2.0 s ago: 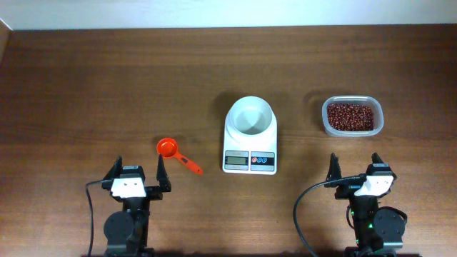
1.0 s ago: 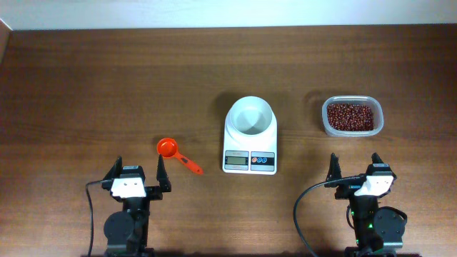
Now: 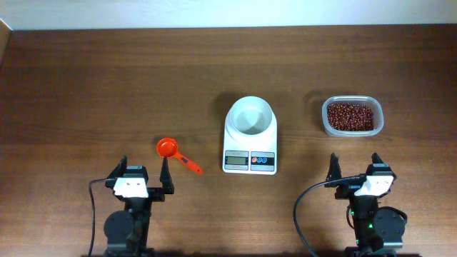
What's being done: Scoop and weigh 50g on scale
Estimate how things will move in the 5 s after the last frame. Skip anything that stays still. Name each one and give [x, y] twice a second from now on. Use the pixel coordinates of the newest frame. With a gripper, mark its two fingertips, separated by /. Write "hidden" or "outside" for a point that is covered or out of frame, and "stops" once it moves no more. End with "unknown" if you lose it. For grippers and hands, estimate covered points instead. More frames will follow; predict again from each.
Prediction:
robot's left gripper: [127, 157]/[165, 157] [128, 158]/[166, 158] [133, 159]/[170, 161] [132, 159]/[170, 162] [142, 152]/[178, 157] [148, 156]/[183, 162] [169, 154]/[198, 155] [139, 165]/[171, 151] [147, 167]/[168, 151] [162, 153]/[162, 153] [158, 153]/[158, 153]

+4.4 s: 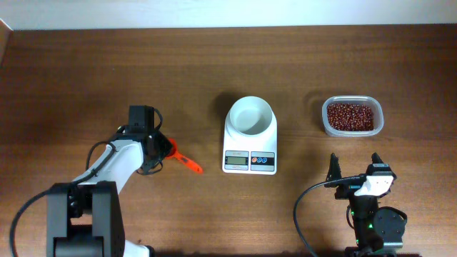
orange measuring scoop: [176, 153] [175, 148] [177, 160] [184, 167] [193, 170] [195, 172] [196, 173] [197, 175] [197, 173] [198, 163] [202, 150]
robot's left gripper: [157, 159]/[166, 149] [158, 151]/[158, 151] [159, 161]/[159, 161] [166, 167]/[166, 167] [174, 173]/[174, 173] [173, 181]/[173, 181] [179, 184]/[179, 183] [178, 183]/[178, 183] [178, 184]/[178, 184] [179, 179]/[179, 179] [185, 153]/[185, 152]

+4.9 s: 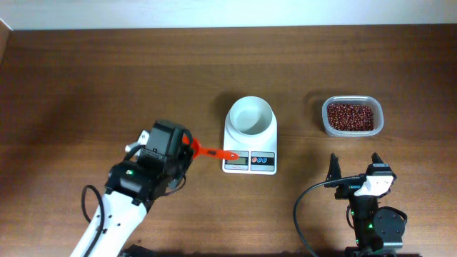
orange measuring scoop: [202, 150] [200, 152] [197, 154] [205, 158] [214, 163] [222, 168] [225, 171] [229, 174] [232, 177] [234, 181] [236, 184]
robot's left gripper: [185, 159]/[185, 159] [182, 158]/[182, 158] [178, 160]/[178, 160] [182, 162]/[182, 162] [191, 166]/[191, 166] [201, 171]/[202, 171] [207, 175]/[207, 175] [208, 176]/[208, 176] [206, 179]/[206, 179] [206, 179]/[206, 179] [193, 189]/[215, 167]
robot's right gripper: [333, 155]/[372, 154] [333, 155]/[372, 154] [302, 171]/[320, 163] [293, 176]/[302, 175] [243, 183]/[251, 178] [231, 171]/[238, 169] [230, 173]/[234, 172] [228, 177]/[231, 177] [228, 178]/[230, 178] [229, 178]/[229, 178] [236, 187]/[236, 187]

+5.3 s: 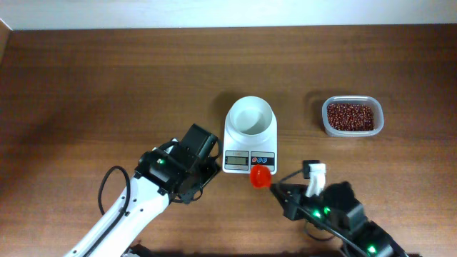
orange measuring scoop: [271, 184] [301, 173] [324, 160] [326, 159] [326, 158] [326, 158] [326, 158] [301, 171] [313, 177] [325, 174] [331, 169]
robot's left gripper: [193, 189]/[212, 169] [239, 166]/[239, 166] [254, 163]/[254, 163] [255, 159]/[255, 159] [256, 164]/[256, 164] [180, 168]/[219, 162] [199, 166]/[231, 184] [193, 155]/[215, 186] [190, 152]/[209, 185] [184, 137]/[205, 170] [187, 141]/[207, 174]
robot's right gripper: [272, 187]/[273, 187] [302, 177]/[302, 177] [326, 163]/[327, 164] [327, 163]/[327, 163] [327, 163]/[327, 163] [328, 163]/[328, 163] [330, 163]/[330, 163] [307, 170]/[308, 170] [305, 181]/[305, 181] [320, 167]/[320, 167] [336, 164]/[337, 164]

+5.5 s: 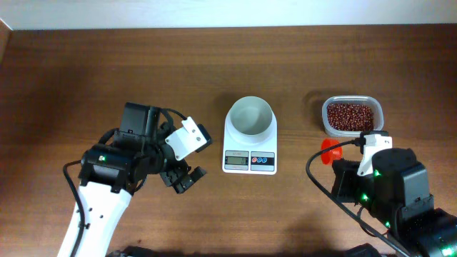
orange measuring scoop: [338, 163] [336, 159] [330, 161] [337, 158] [336, 140] [339, 116] [342, 101] hidden hidden hidden [360, 120]
robot's right gripper: [336, 164]/[336, 164] [334, 160]/[334, 160] [329, 162]/[329, 162] [335, 158]/[335, 158] [341, 140]/[341, 140] [348, 114]/[348, 114] [349, 108]/[349, 108] [359, 120]/[359, 120] [358, 113]/[358, 113] [355, 117]/[355, 117] [353, 123]/[353, 123]

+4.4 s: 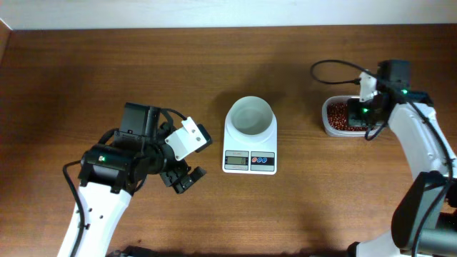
orange measuring scoop: hidden [360, 120] [362, 121] [366, 120] [374, 118] [380, 117] [377, 114] [371, 105] [293, 106] [281, 108] [269, 110]
robot's right gripper: [352, 116]/[352, 116] [354, 123]/[354, 123] [361, 125]/[361, 125] [363, 125]/[363, 125] [374, 118]/[374, 118] [382, 120]/[382, 120] [379, 115]/[379, 115] [374, 107]/[374, 108] [298, 107]/[299, 107] [270, 111]/[270, 111] [270, 110]/[270, 110]

